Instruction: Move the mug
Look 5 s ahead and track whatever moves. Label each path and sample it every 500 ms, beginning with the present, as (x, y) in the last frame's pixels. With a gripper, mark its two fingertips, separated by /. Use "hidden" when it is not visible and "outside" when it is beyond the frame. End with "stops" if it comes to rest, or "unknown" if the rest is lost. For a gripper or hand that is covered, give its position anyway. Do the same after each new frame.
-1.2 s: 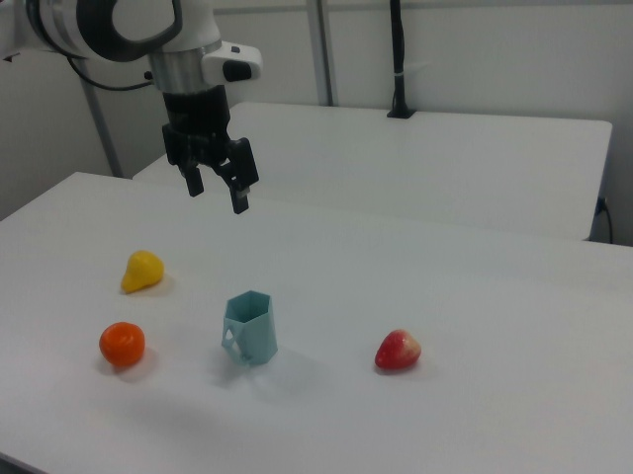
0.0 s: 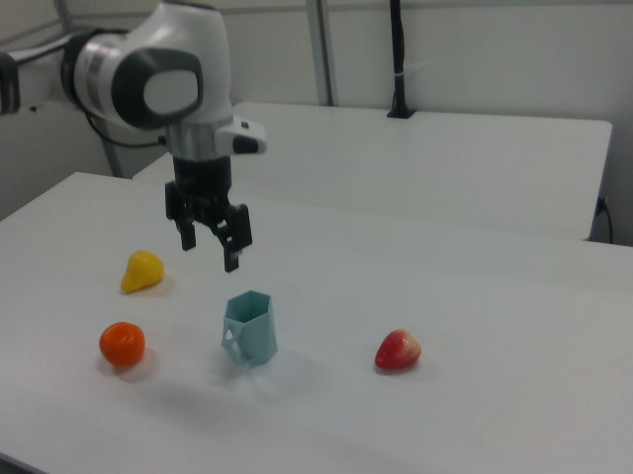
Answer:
light teal hexagonal mug: (250, 328) (250, 328) (250, 328) (250, 328) (255, 327) (261, 326) (264, 322) (275, 286) (290, 240) (287, 250) (285, 260)
gripper: (233, 270)/(194, 251) (229, 323)/(191, 306) (228, 337)/(193, 322) (259, 353)/(226, 338) (256, 360)/(229, 349) (250, 364)/(234, 357) (246, 362)/(237, 358) (260, 311)/(251, 308) (272, 276)/(264, 273) (265, 291)/(258, 287) (268, 297)/(256, 291)

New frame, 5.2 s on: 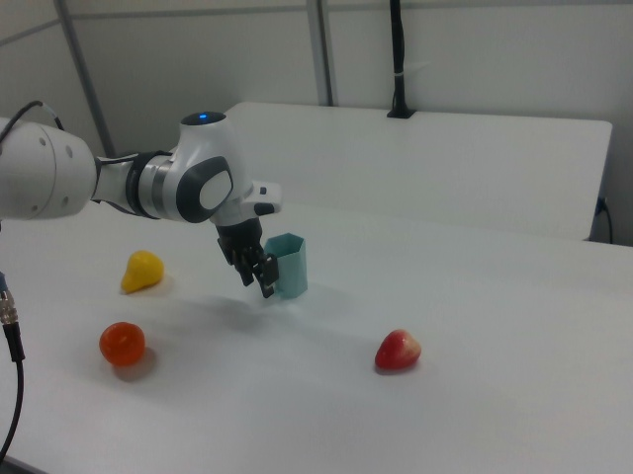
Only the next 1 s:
gripper: (271, 296)/(253, 287) (258, 252)/(228, 237) (228, 199)/(192, 181)

